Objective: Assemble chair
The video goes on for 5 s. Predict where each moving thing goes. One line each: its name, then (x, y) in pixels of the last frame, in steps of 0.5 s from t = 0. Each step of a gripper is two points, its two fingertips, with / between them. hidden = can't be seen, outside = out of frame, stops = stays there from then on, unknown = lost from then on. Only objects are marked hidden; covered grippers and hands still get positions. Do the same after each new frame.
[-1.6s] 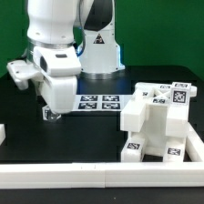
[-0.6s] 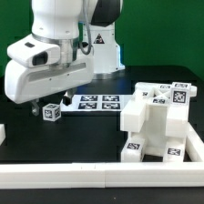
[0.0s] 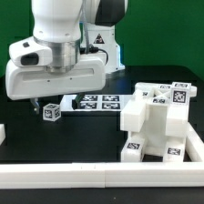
white tagged cube nut: (52, 113) (52, 113) (52, 113) (52, 113) (52, 113) hidden hidden hidden (64, 88) (86, 68) (89, 67)
gripper: (42, 113)/(70, 108) (45, 112)/(74, 113) (41, 112)/(70, 114) (32, 108)/(60, 110) (34, 109)/(61, 112) (35, 107)/(59, 112) (42, 109)/(54, 111) (47, 105)/(58, 107) (57, 87)/(70, 87) (83, 65)/(98, 65) (82, 69)/(98, 68)

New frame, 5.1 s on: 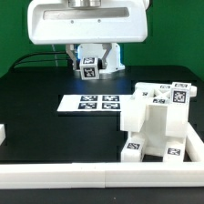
white tagged cube nut: (89, 68) (129, 66) (148, 69) (140, 79) (142, 83) (142, 85) (141, 86) (139, 87) (137, 88) stops
gripper: (84, 69)/(100, 69) (136, 64)/(153, 63) (144, 73)/(160, 72) (130, 82)/(146, 81) (134, 85)/(150, 85) (133, 88)/(149, 87) (132, 89)/(149, 88) (127, 89)/(154, 88) (122, 89)/(160, 89) (127, 84)/(166, 83) (121, 85)/(160, 84)

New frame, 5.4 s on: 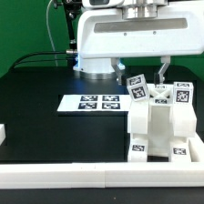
gripper: (126, 85)/(155, 84) (132, 84)/(148, 85) (132, 84)/(146, 85) (134, 84)/(142, 86) (139, 85)/(139, 87) (139, 85)/(140, 88) (145, 84)/(151, 89) (148, 88)/(156, 94) (145, 87)/(155, 93) (145, 89)/(156, 95) (146, 91)/(159, 96)

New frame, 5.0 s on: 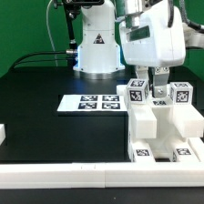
white tagged cube nut: (138, 91) (138, 91) (138, 91) (138, 91) (138, 91) (141, 91) (141, 91) (141, 91) stops
gripper: (146, 91)/(159, 96) (145, 90)/(158, 95) (137, 85)/(162, 87) (126, 90)/(161, 90) (131, 92)/(155, 92) (137, 93)/(149, 94) (139, 92)/(144, 95) (140, 90)/(150, 96) (132, 92)/(163, 94) (129, 93)/(162, 93) (136, 93)/(152, 94)

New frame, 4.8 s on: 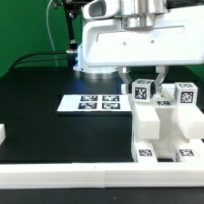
gripper: (135, 93)/(154, 93) (137, 93)/(149, 95) (140, 93)/(142, 96) (147, 95)/(146, 99) (137, 90)/(156, 96) (126, 92)/(160, 94) (125, 94)/(158, 95) (135, 94)/(149, 95) (140, 94)/(148, 97) (144, 94)/(143, 98) (143, 91)/(146, 99)

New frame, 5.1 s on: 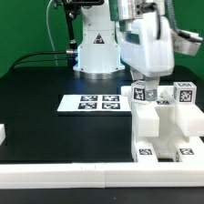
gripper: (140, 91)/(150, 99) (131, 93)/(161, 97) (132, 94)/(155, 96) (139, 94)/(150, 97) (143, 94)/(147, 98) (144, 94)/(145, 100) (138, 93)/(162, 101) (127, 95)/(163, 98) (138, 96)/(152, 98) (142, 95)/(148, 100) (145, 95)/(144, 100)

